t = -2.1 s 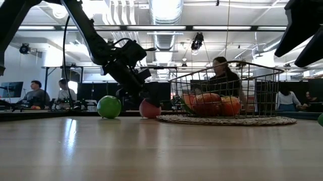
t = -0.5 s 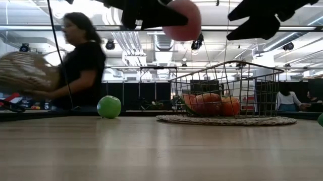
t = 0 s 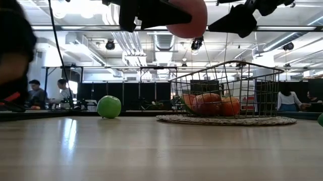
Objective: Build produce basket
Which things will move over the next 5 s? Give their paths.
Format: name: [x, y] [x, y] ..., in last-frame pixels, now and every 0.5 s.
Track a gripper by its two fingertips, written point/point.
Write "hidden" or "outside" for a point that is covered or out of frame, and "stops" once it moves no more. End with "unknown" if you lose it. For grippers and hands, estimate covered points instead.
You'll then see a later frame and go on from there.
pink peach: [186, 17] [186, 16] [183, 21] [186, 29] [213, 44] [233, 59] [237, 71] [241, 84] [243, 95] [247, 101] [253, 103]
robot's left gripper: [190, 4]/[190, 17] [190, 3]/[190, 17] [190, 7]/[187, 24] [188, 11]/[186, 30] [172, 32]/[172, 50] [170, 32]/[175, 43] [170, 32]/[175, 43] [170, 32]/[175, 43] [170, 33]/[175, 44] [170, 33]/[176, 43] [165, 34]/[173, 42]
robot's right gripper: [219, 1]/[211, 26] outside/[197, 20] [191, 1]/[184, 25] [187, 14]/[185, 29] [211, 29]/[215, 35] [234, 71]/[243, 71] [235, 85]/[244, 83] [236, 81]/[245, 79] [235, 79]/[245, 77] [230, 49]/[238, 54] [227, 30]/[232, 36]

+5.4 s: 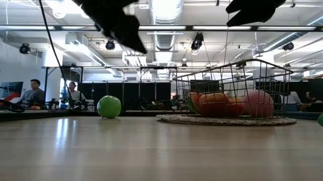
green apple: [109, 107] [109, 107] [107, 107] [109, 104] [135, 81] [155, 76] [179, 97] [247, 104] [291, 103] [307, 103] [322, 103]
robot's left gripper: [135, 47]/[146, 53] [113, 89]/[123, 95] [111, 101]/[121, 108] [109, 103]/[117, 109] [142, 82]/[150, 77] [163, 22]/[159, 1] [168, 12]/outside [169, 44]/[163, 29] [169, 55]/[164, 45] [169, 55]/[164, 45] [169, 57]/[164, 47]
robot's right gripper: [230, 10]/[230, 22] [231, 19]/[229, 28] [231, 20]/[229, 28] [231, 20]/[229, 28] [229, 29]/[228, 33] [199, 27]/[207, 17] [198, 1]/outside [211, 24]/[213, 17] [294, 33]/[264, 51] outside/[317, 58] outside

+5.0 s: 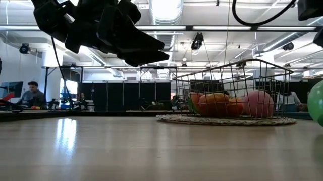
green apple: [322, 103] [322, 103] hidden [320, 79] [284, 34] [255, 0] [251, 0] [248, 0] [248, 0] [249, 1] [247, 15]
robot's left gripper: [169, 57]/[164, 47] [169, 57]/[164, 47] [169, 57]/[164, 47] [169, 56]/[164, 47] [186, 16]/[176, 16] outside outside outside outside/[253, 8] outside/[252, 6] outside/[251, 19]
robot's right gripper: outside outside outside outside/[321, 92] outside/[249, 18] outside outside outside outside outside outside/[236, 6]

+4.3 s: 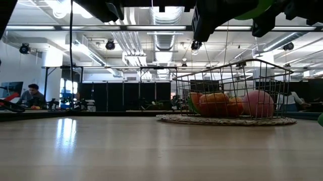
green apple: [248, 0] [251, 2] [242, 34] [238, 37] [234, 40] [232, 46] [233, 64] [235, 81] [236, 91] [240, 100] [241, 104]
robot's left gripper: outside/[252, 6] outside/[251, 12] [240, 14]/[243, 44] [227, 9]/[230, 29] [226, 17]/[231, 22] [232, 48]/[238, 46] [235, 76]/[241, 75] [234, 77]/[240, 76] [232, 73]/[240, 71] [209, 40]/[217, 40] [158, 41]/[164, 45]
robot's right gripper: outside outside outside/[236, 2] outside/[250, 7] outside outside outside outside outside outside outside

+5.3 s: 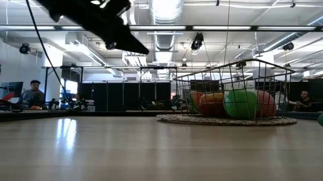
dark green lime: [322, 121] [322, 121] [322, 121] [322, 121] [322, 120] [291, 49] [261, 33] [262, 69] [264, 84] [265, 89] [265, 90]
robot's left gripper: [145, 51]/[149, 53] [139, 59]/[144, 55] [138, 59]/[142, 52] [135, 64]/[137, 59] stops
robot's right gripper: outside outside outside outside outside [312, 57]/[294, 67] [241, 12]/[246, 16] [260, 68]/[267, 68] [257, 75]/[265, 74] [251, 71]/[261, 71] [252, 68]/[255, 68]

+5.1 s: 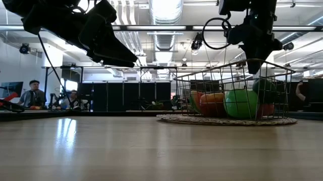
pink peach: [259, 104] [256, 104] [252, 103] stops
dark green lime: [265, 90] [265, 96] [264, 101] [264, 105] stops
green apple: hidden hidden hidden hidden hidden hidden hidden hidden [315, 92] [277, 46] [246, 10]
robot's left gripper: [134, 66]/[136, 61] [134, 65]/[136, 60] [134, 66]/[136, 61] [133, 67]/[135, 62] [133, 67]/[136, 61] [133, 67]/[136, 62] [133, 67]/[135, 62] [133, 67]/[135, 62] [133, 65]/[133, 61] [144, 28]/[135, 37] outside/[202, 15]
robot's right gripper: [251, 68]/[252, 68] [263, 83]/[263, 83] [243, 53]/[243, 53] outside outside outside outside outside outside/[321, 84] [270, 24]/[253, 54] outside/[238, 22]

